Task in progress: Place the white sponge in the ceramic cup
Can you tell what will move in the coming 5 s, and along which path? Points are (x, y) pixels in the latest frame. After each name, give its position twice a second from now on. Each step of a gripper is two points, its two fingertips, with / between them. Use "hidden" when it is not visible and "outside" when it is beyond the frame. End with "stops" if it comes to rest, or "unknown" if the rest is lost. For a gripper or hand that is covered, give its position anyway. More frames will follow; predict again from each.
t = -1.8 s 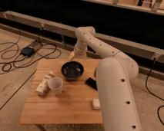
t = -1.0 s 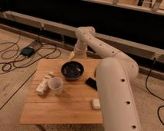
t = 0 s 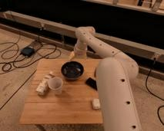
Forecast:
robot's right gripper: (83, 62)/(69, 64) (83, 62)/(69, 64) (83, 62)/(69, 64) (85, 63)/(72, 65) (92, 67)/(78, 70) (97, 77)/(82, 81) (103, 88)/(86, 91) (105, 96)/(88, 98) (105, 101)/(88, 102) (106, 102)/(89, 104) (104, 103)/(88, 105)

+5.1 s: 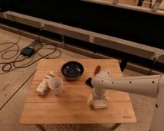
white sponge: (100, 103) (99, 103) (100, 101) (101, 99) (100, 95) (93, 82) (83, 74) (71, 72) (65, 74) (59, 76) (55, 78)
robot's right gripper: (104, 103)/(88, 106) (104, 105)/(90, 107) (100, 105)/(95, 106) (97, 102)/(96, 102) (97, 96)/(96, 96) (91, 83)/(90, 83) (81, 74)/(79, 74) (70, 72)/(68, 72) (64, 74)/(63, 74) (59, 76)/(58, 76) (55, 78)/(54, 79)

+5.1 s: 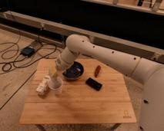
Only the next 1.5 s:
white sponge: (55, 78) (55, 81) (55, 83) (57, 83)
robot's right gripper: (54, 79)/(53, 79) (56, 80)/(49, 82) (60, 79)/(47, 84) (60, 80)/(48, 84)

